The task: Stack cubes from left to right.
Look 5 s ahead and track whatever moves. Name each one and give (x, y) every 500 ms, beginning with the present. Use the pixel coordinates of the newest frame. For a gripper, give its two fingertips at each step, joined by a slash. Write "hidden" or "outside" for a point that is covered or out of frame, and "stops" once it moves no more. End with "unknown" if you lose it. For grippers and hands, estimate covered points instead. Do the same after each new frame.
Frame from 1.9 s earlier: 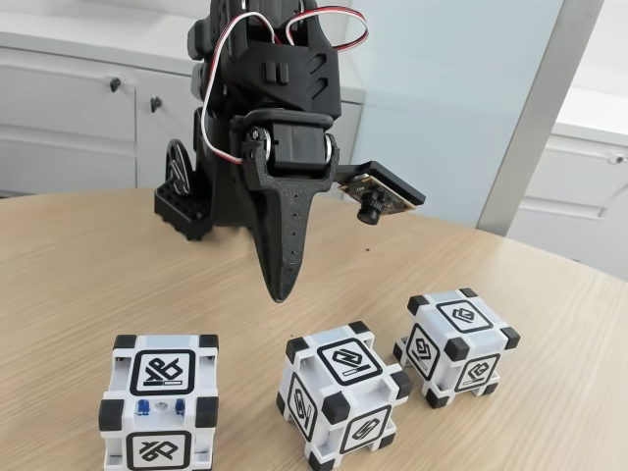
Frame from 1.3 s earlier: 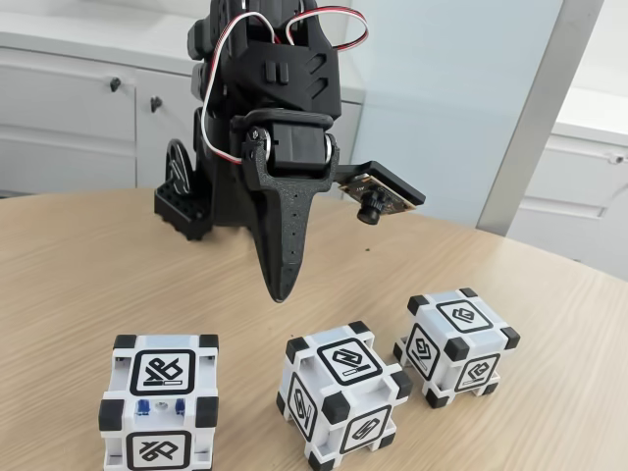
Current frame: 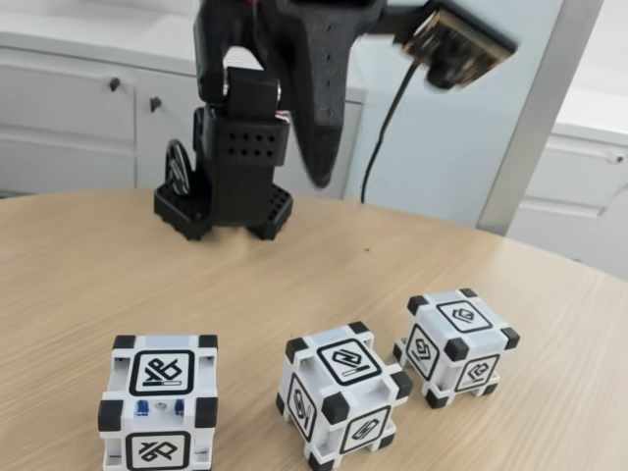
white cube with diamond symbols: (456, 345) (456, 345) (456, 345) (456, 345) (456, 345) (456, 345) (456, 345) (456, 345) (456, 345) (456, 345) (446, 337)
black robot gripper: (317, 183)/(322, 186) (367, 199)/(381, 218) (417, 215)/(441, 249) (457, 228)/(501, 276) (449, 235)/(545, 295) (419, 265)/(509, 349) (405, 290)/(495, 387) (402, 302)/(496, 401) (400, 311)/(497, 411) (398, 311)/(496, 403) (410, 310)/(475, 388)

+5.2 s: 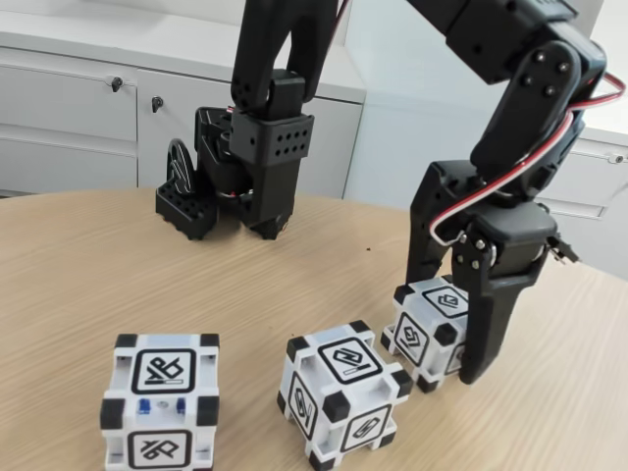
white cube with diamond symbols: (443, 334) (449, 307) (503, 201) (395, 222) (286, 243) (178, 264) (177, 283) (177, 301) (169, 301) (162, 300) (155, 299)
white cube with crossed symbols: (161, 406) (161, 406) (161, 406) (161, 406) (161, 406) (161, 406) (161, 408) (161, 409) (156, 414) (151, 420) (146, 425)
black robot gripper: (414, 310)/(467, 382) (421, 287)/(472, 347) (465, 192)/(543, 221) (373, 216)/(419, 249) (280, 239)/(295, 277) (187, 263)/(171, 305) (186, 283)/(170, 329) (185, 303)/(170, 353) (180, 303)/(162, 352) (175, 302)/(153, 351) (170, 301)/(145, 350)

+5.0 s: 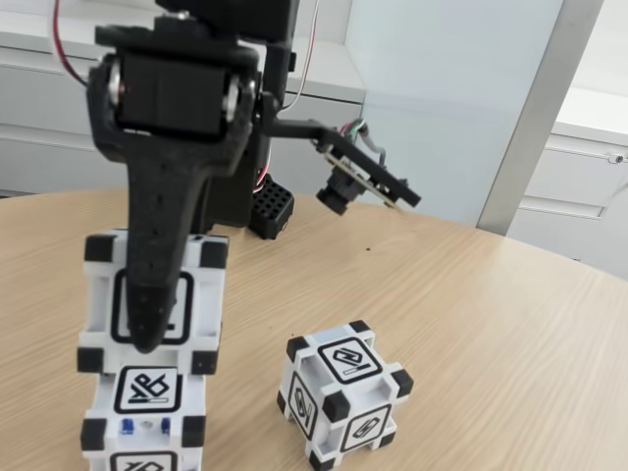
white cube with diamond symbols: (155, 299) (154, 324) (153, 349) stops
white cube with paperclip symbols: (344, 392) (344, 392) (344, 392) (344, 392) (344, 392) (344, 392) (344, 392) (344, 392) (342, 389) (367, 299) (433, 85)
black robot gripper: (170, 301)/(145, 350) (172, 314)/(140, 379) (174, 326)/(134, 407) (208, 261)/(224, 287) (292, 211)/(412, 180) (341, 248)/(495, 240) (320, 313)/(451, 392) (310, 351)/(402, 459) (311, 364)/(364, 452) (331, 279)/(388, 329) (376, 63)/(457, 55)

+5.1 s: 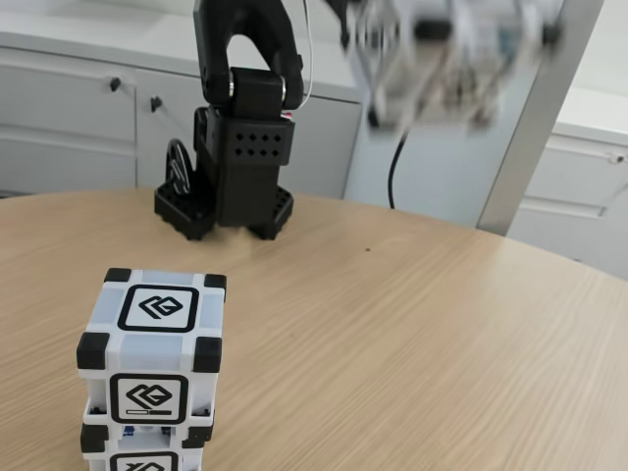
white cube with paperclip symbols: (446, 42) (269, 81) (188, 148) (196, 176) (194, 199) (187, 217) (182, 230) (171, 200) (148, 192) (141, 213) (138, 240)
black robot gripper: (385, 20)/(471, 0) (192, 123)/(157, 111) (199, 144)/(169, 153) (203, 176)/(177, 202) (202, 199)/(175, 231) (198, 215)/(169, 252) (194, 228)/(162, 268) (185, 201)/(148, 236) (166, 193)/(122, 227) (160, 196)/(116, 225) (159, 200)/(116, 222)

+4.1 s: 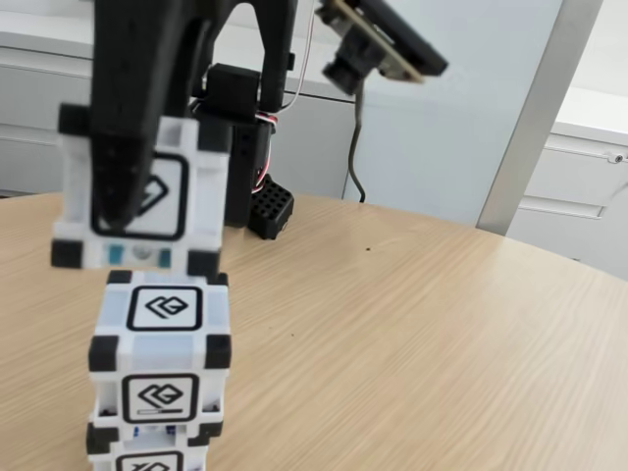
white cube with paperclip symbols: (143, 191) (140, 218) (138, 245) (135, 267) stops
black robot gripper: (162, 192)/(116, 227) (160, 197)/(116, 224) (158, 201)/(116, 222) (157, 204)/(116, 220) outside outside outside outside outside (299, 217)/(307, 223) (284, 288)/(289, 292)

